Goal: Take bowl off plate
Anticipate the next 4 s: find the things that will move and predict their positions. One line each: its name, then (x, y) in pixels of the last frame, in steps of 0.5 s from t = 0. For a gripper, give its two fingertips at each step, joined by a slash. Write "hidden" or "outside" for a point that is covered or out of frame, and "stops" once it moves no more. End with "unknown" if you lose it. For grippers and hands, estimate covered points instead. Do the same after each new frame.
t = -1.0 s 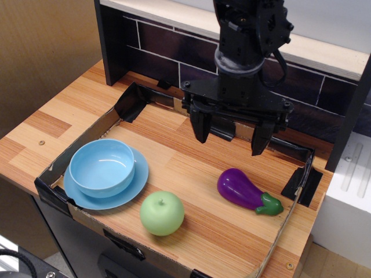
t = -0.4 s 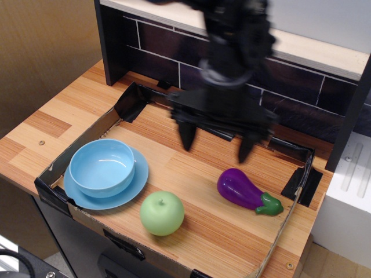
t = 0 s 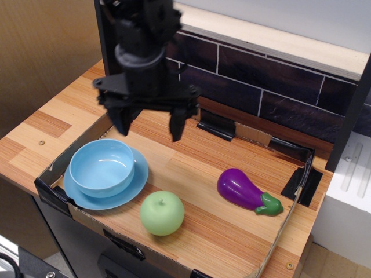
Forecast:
light blue bowl: (103, 168) (103, 168) (103, 168) (105, 163) (133, 141) (184, 127) (190, 132) (191, 136) (191, 138)
black robot gripper: (124, 136)/(176, 141) (114, 166)/(164, 167) (120, 175)/(155, 176) (129, 168)/(144, 169) (158, 145)/(169, 146) (207, 133)/(217, 136) (209, 135)/(226, 138) (202, 130)/(237, 133) (194, 115)/(245, 119)

